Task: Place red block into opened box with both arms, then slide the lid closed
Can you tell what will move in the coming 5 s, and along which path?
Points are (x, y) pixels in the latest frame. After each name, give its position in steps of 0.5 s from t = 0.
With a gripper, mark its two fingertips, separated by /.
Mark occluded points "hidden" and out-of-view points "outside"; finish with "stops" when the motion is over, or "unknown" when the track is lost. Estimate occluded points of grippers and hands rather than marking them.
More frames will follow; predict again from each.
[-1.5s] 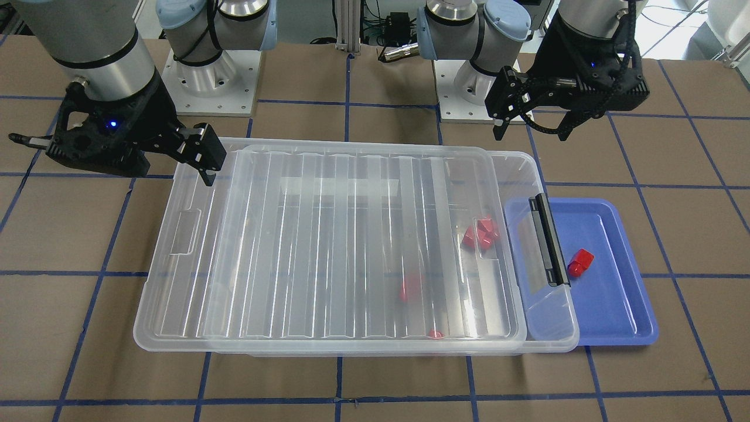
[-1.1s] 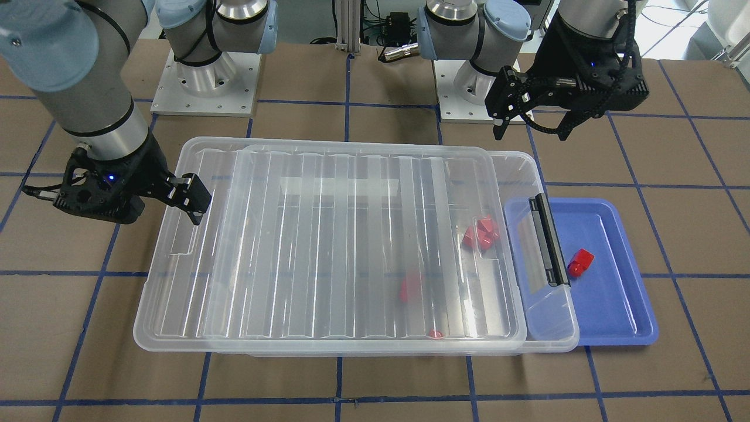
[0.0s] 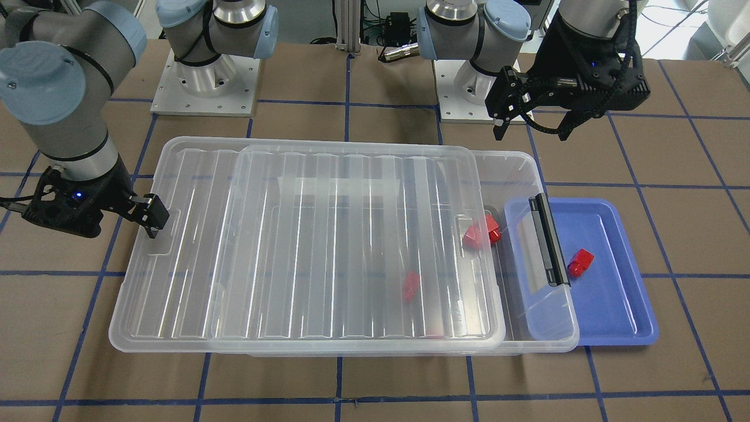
clear plastic lid: (313, 243) (282, 241) (261, 240) stops
red block: (580, 263) (580, 263) (580, 263) (580, 263) (580, 263) (580, 263) (580, 263) (580, 263) (580, 263) (604, 255) (630, 246)
robot's left gripper: (557, 137)/(499, 137) (557, 137)/(499, 137) (559, 139)/(501, 139) (620, 141)/(569, 148) (651, 186)/(605, 188) (638, 236)/(595, 233) (621, 258)/(580, 251) (605, 261)/(568, 252) (597, 263)/(567, 256) (599, 265)/(584, 263) (645, 257)/(628, 254)
robot's right gripper: (149, 233)/(97, 221) (103, 231)/(51, 216) (95, 229)/(42, 214) (119, 209)/(64, 201) (180, 154)/(122, 146) (178, 150)/(118, 138) (189, 153)/(128, 143) (190, 160)/(129, 150) stops

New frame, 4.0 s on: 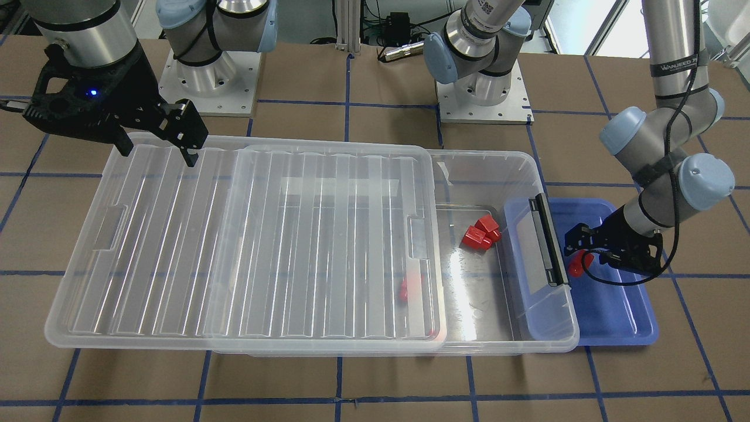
red block: (580, 263) (606, 254) (632, 246) (610, 240) (541, 237) (513, 246) (494, 257) (480, 267) (473, 274) stops
robot's left gripper: (596, 263)/(567, 256) (601, 266)/(586, 263) (648, 255)/(631, 252) (608, 224)/(589, 221) (527, 229)/(510, 229) (499, 243)/(483, 244) (487, 251)/(472, 252) (484, 262)/(469, 262) (499, 265)/(462, 266) (522, 248)/(476, 249) (558, 187)/(501, 188)
robot's right gripper: (190, 161)/(129, 151) (190, 163)/(130, 153) (190, 163)/(130, 153) (190, 163)/(129, 153) (189, 163)/(129, 153) (190, 163)/(130, 153) (153, 167)/(93, 156) (63, 170)/(3, 162) (57, 185)/(4, 178) (69, 193)/(18, 186) (82, 205)/(29, 200)

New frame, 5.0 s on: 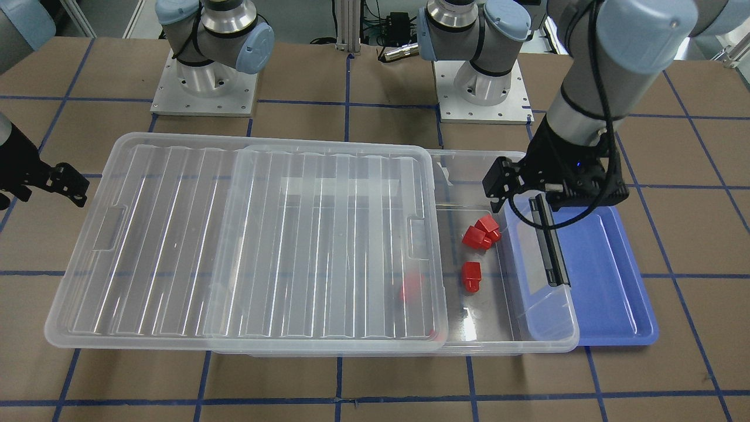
clear plastic lid: (261, 240) (293, 241) (324, 242) (356, 243) stops
robot's left gripper: (558, 186)/(502, 186) (566, 137)/(507, 137) (555, 145)/(499, 144) (553, 152)/(498, 152) (541, 153)/(485, 151) stops
robot's right gripper: (82, 205)/(29, 200) (103, 210)/(50, 207) (151, 216)/(98, 213) (183, 219)/(131, 214) (183, 220)/(131, 215) (172, 203)/(115, 197) (191, 166)/(130, 159) (204, 165)/(143, 160) (199, 166)/(137, 160) stops

